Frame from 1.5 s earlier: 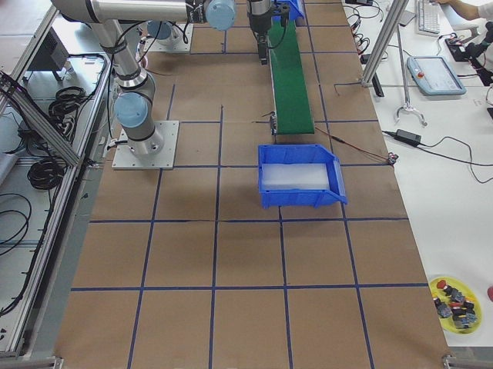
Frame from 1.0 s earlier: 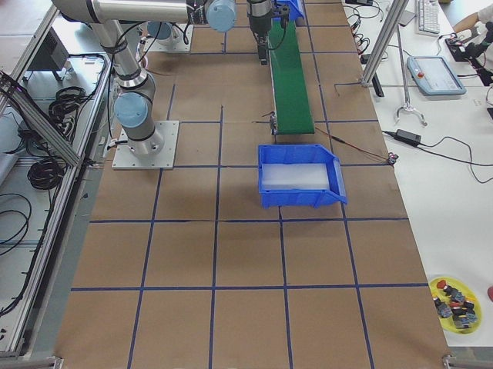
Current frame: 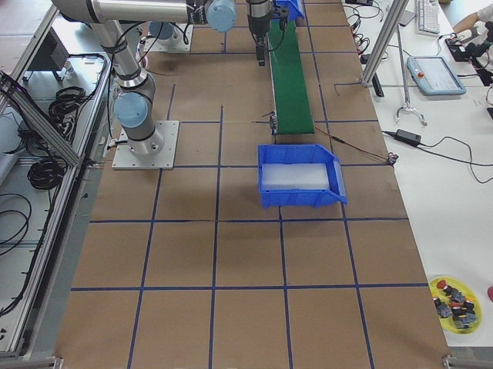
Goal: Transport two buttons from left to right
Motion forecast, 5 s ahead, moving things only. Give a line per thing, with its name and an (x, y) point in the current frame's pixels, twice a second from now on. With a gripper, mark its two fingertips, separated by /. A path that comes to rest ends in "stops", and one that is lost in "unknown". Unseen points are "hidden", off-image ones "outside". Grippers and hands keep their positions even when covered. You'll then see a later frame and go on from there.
robot's left gripper: outside outside outside outside outside outside/(259, 2) outside/(258, 6) (256, 5)/(256, 12) (257, 7)/(257, 11) outside/(262, 3) outside

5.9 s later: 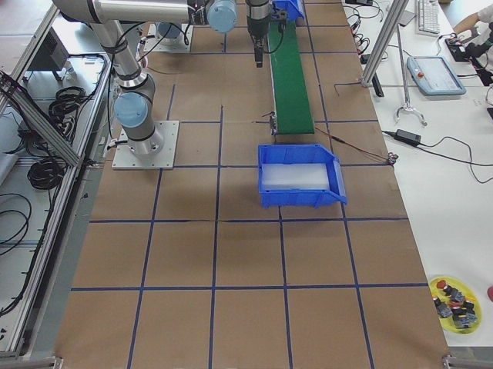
yellow-capped push button: hidden (281, 8) (282, 18) (284, 28) (284, 31) (284, 34) (284, 37) (285, 40) (285, 43) (286, 45) (286, 48)
robot's left gripper: outside (274, 4)/(276, 8) (277, 22)/(277, 26) (278, 27)/(279, 31) (280, 15)/(283, 24) outside/(284, 0) outside outside outside outside (276, 1)/(277, 8)

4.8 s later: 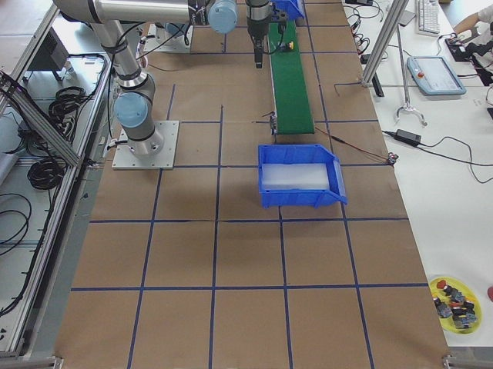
yellow-capped push button: (286, 47) (286, 49) (286, 52) (287, 54) (287, 57) (288, 60) (288, 63) (289, 66) (289, 69) (290, 73) (290, 76)
red-capped push button: hidden hidden hidden hidden hidden hidden hidden (283, 5) (283, 14) (283, 21) (284, 25)
robot's left gripper: outside/(278, 4) (275, 3)/(276, 10) (276, 6)/(276, 10) (279, 1)/(279, 4) outside outside outside (282, 4)/(284, 7) (280, 14)/(281, 18) (281, 21)/(282, 25) (282, 20)/(283, 25)

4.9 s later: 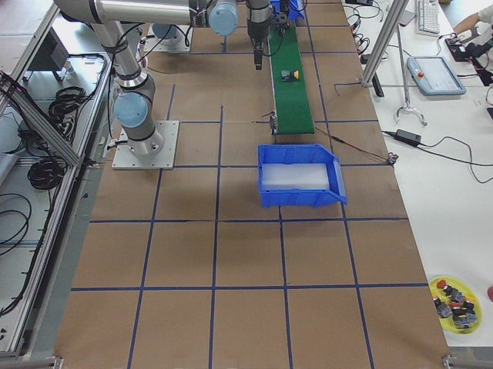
yellow-capped push button: (290, 75) (290, 78) (291, 81) (292, 85) (292, 89) (293, 93) (293, 96) (293, 100) (294, 104) (298, 103) (299, 115)
robot's left gripper: (281, 21)/(283, 25) (284, 10)/(287, 18) outside/(283, 3) outside stops
robot's right gripper: (260, 54)/(259, 70) (260, 54)/(259, 70) (260, 55)/(259, 70) (274, 59)/(274, 75) (289, 68)/(289, 84) (299, 78)/(299, 93) (297, 81)/(297, 96) (291, 88)/(291, 104) (293, 100)/(293, 111) (297, 102)/(298, 108) (300, 105)/(301, 111)

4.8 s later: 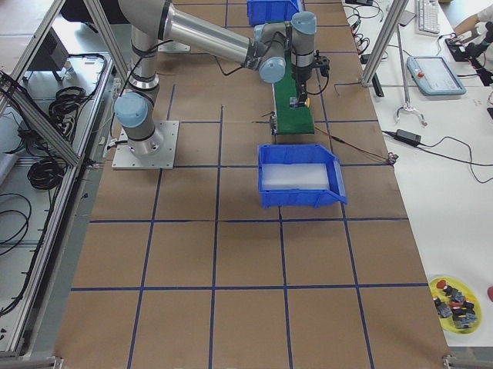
yellow-capped push button: (300, 102) (299, 130) (296, 151) (290, 161) (284, 170) (279, 178) stops
red-capped push button: hidden hidden (288, 56) (289, 59) (289, 62) (290, 64) hidden hidden hidden hidden (292, 81)
robot's right gripper: (300, 100)/(301, 106) (300, 120)/(302, 127) (298, 155)/(300, 163) (291, 169)/(293, 177) (284, 174)/(286, 182) (279, 175)/(281, 183) (278, 171)/(282, 187) (287, 164)/(292, 182) (297, 131)/(300, 151) (298, 86)/(300, 104) (294, 68)/(294, 84)

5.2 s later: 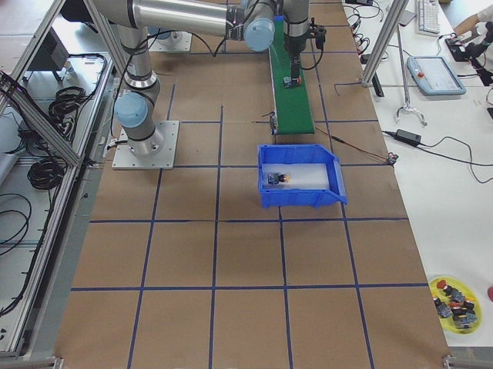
red-capped push button: (292, 81) (292, 85) (293, 88) (293, 92) (294, 94) (295, 96) (296, 99) (305, 109) (310, 124) (309, 145) (309, 165)
robot's right gripper: (294, 68)/(295, 84) (292, 74)/(293, 89) (296, 80)/(297, 95) (299, 78)/(300, 93) (297, 85)/(297, 99) (294, 91)/(294, 104) (296, 96)/(297, 102) (304, 98)/(305, 105) (311, 125)/(312, 134) (313, 149)/(315, 158) (310, 167)/(311, 176)

